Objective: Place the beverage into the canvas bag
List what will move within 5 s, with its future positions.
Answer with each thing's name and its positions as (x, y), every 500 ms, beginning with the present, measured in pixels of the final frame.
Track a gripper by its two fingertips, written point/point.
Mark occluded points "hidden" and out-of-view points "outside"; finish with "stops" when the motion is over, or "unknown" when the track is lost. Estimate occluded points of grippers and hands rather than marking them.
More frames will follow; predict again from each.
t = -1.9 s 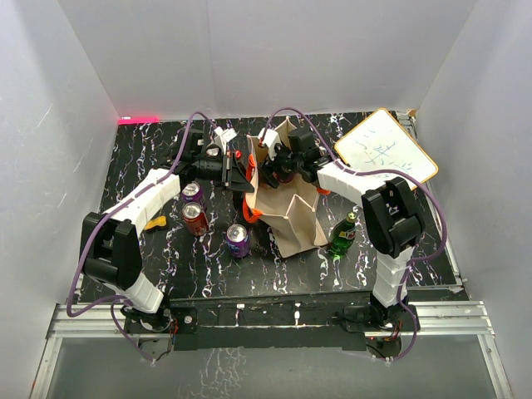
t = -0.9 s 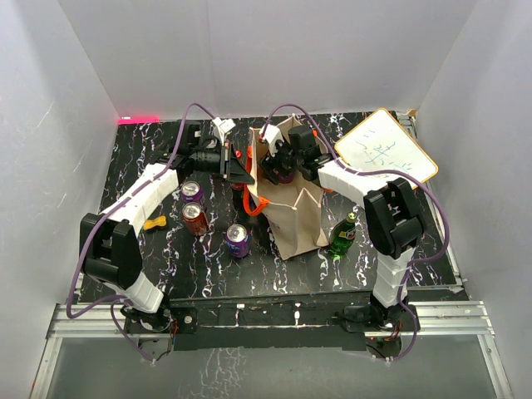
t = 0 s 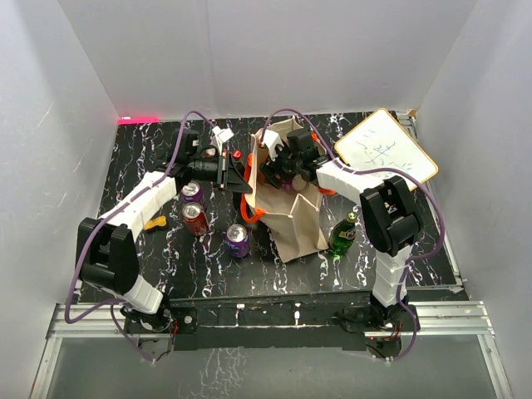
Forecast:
canvas bag with orange handles: (287, 193) (287, 194) (286, 197) (287, 200) (293, 202) (298, 202) (300, 200) (297, 197) stops
purple soda can: (293, 180) (292, 197) (293, 195) (292, 193) (293, 192) (292, 188) (289, 181) (288, 176) (290, 170) (292, 166) (291, 163)
red cola can: (267, 175) (268, 177) (269, 193) (272, 191) (276, 193) (278, 192) (277, 188) stops
robot's left gripper: (253, 191)/(253, 191) (252, 192)/(253, 192) (250, 198)/(250, 198) (253, 206)/(254, 206) (259, 214)/(259, 214) (265, 219)/(265, 219) (272, 205)/(272, 205) (267, 213)/(267, 213) (267, 209)/(268, 209) (269, 199)/(271, 199) (266, 182)/(273, 188)
robot's right gripper: (267, 179)/(278, 163) (269, 181)/(281, 163) (266, 181)/(277, 163) (285, 208)/(297, 189) (293, 211)/(308, 195) (292, 204)/(307, 192) (287, 197)/(303, 186) (285, 188)/(300, 178) (289, 184)/(303, 172) (288, 168)/(303, 155) (289, 165)/(304, 153)

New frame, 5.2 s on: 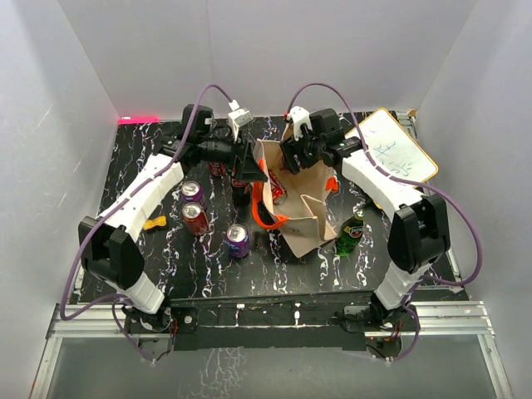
canvas bag with orange handles: (295, 194) (295, 194) (294, 195) (292, 195) (294, 193) (298, 189) (298, 189) (296, 191) (300, 188) (305, 185) (303, 183)
purple soda can: (291, 162) (286, 170) (284, 174) (285, 181) (292, 182) (303, 177) (301, 181) (298, 186) (305, 182) (313, 178) (307, 189)
red cola can: (277, 187) (278, 190) (275, 191) (274, 191) (277, 190) (282, 187) (283, 185) (278, 185) (280, 181) stops
robot's left gripper: (259, 169)/(267, 178) (248, 162)/(257, 171) (245, 162)/(255, 172) (245, 139)/(260, 150) (262, 137)/(275, 150) (282, 145)/(283, 146) (283, 143)/(284, 143) (275, 145)/(276, 146) (270, 149)/(271, 149) (267, 148)/(267, 149) (263, 138)/(270, 143)
robot's right gripper: (286, 165)/(302, 154) (280, 171)/(296, 162) (277, 174)/(292, 166) (280, 181)/(296, 173) (284, 184)/(300, 175) (299, 178)/(317, 170) (300, 179)/(318, 171) (292, 188)/(308, 180) (309, 176)/(327, 169) (309, 176)/(326, 169) (303, 187)/(317, 178)

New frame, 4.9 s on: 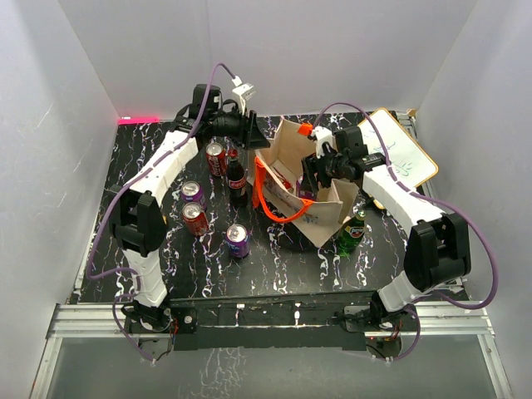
robot's left gripper: (264, 140)/(270, 145) (260, 131)/(269, 140) (269, 126)/(276, 139) (268, 138)/(275, 151) (266, 136)/(273, 150) (263, 136)/(271, 149) (263, 136)/(272, 148) (263, 136)/(272, 148) (262, 136)/(272, 148) (260, 134)/(270, 145) (249, 123)/(260, 134)
robot's right gripper: (302, 186)/(317, 178) (310, 185)/(325, 176) (312, 173)/(328, 163) (308, 183)/(322, 173) (303, 186)/(316, 174) (300, 172)/(314, 160) (299, 190)/(312, 180) (300, 197)/(312, 186) (299, 198)/(313, 184) (289, 182)/(305, 165) (272, 183)/(287, 165)

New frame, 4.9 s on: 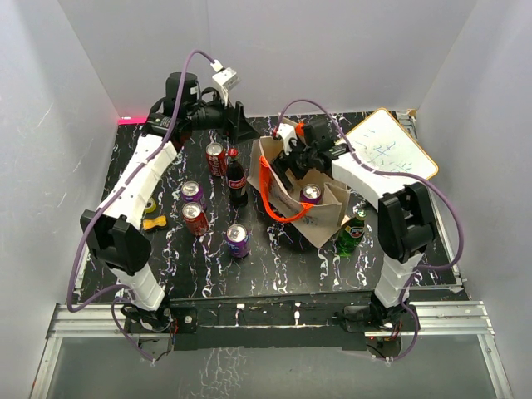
robot's left gripper: (250, 124)/(261, 135) (247, 125)/(258, 135) (247, 127)/(257, 137) (247, 127)/(258, 137) (247, 128)/(258, 138) (247, 127)/(258, 138) (248, 126)/(258, 136) (253, 121)/(265, 131) (260, 134)/(269, 142) (262, 133)/(273, 141) (263, 146)/(269, 152)
robot's right gripper: (274, 183)/(289, 165) (270, 181)/(285, 162) (274, 197)/(287, 176) (274, 193)/(288, 173) (275, 184)/(281, 175) (280, 161)/(281, 159) (288, 159)/(291, 155) (286, 165)/(301, 149) (288, 179)/(302, 164) (282, 186)/(293, 176) (275, 202)/(284, 193)

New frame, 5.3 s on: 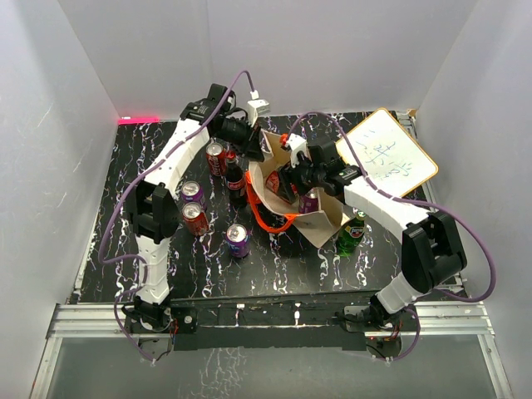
red cola can: (280, 185) (283, 187) (285, 188) (286, 188) (285, 188) (286, 190) (292, 196) (293, 196) (293, 195) (293, 195) (296, 186)
robot's left gripper: (263, 160)/(264, 160) (265, 155)/(266, 155) (264, 149)/(265, 149) (265, 149)/(265, 150) (263, 151)/(264, 152) (261, 153)/(262, 153) (263, 154)/(263, 154) (263, 152)/(264, 152) (264, 150)/(265, 150) stops
robot's right gripper: (278, 192)/(292, 181) (281, 188)/(298, 174) (278, 191)/(294, 177) (275, 195)/(289, 179) (273, 193)/(288, 176) (270, 189)/(284, 175) (278, 192)/(288, 183) (284, 181)/(286, 180) (281, 174)/(293, 165) (276, 198)/(292, 185) (278, 197)/(290, 187)

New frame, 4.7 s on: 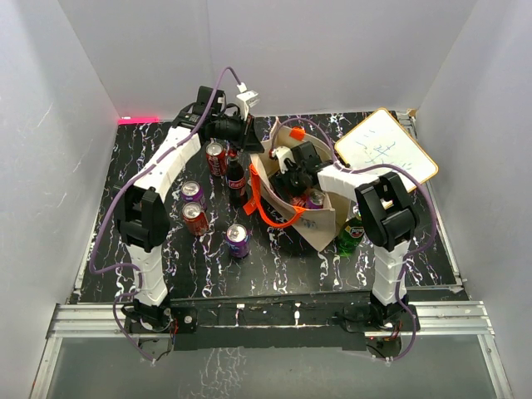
red cola can: (294, 195) (298, 178) (303, 160) (300, 150) (288, 142) (287, 139) (286, 137) (285, 133) (273, 122) (267, 116) (265, 113)
robot's left gripper: (263, 150)/(264, 150) (262, 146)/(262, 147) (259, 133)/(271, 142) (265, 107)/(277, 110) (265, 111)/(271, 103) (269, 116)/(274, 107) (278, 121)/(281, 114) (277, 116)/(279, 110) (268, 110)/(270, 103) (262, 104)/(263, 96) (261, 104)/(263, 97)
robot's right gripper: (278, 200)/(291, 189) (274, 185)/(287, 173) (280, 156)/(295, 142) (278, 143)/(294, 129) (267, 136)/(283, 121) (267, 132)/(284, 116) (265, 129)/(283, 113) (266, 125)/(284, 110) (264, 123)/(289, 105) (269, 134)/(294, 116) (264, 133)/(288, 115)

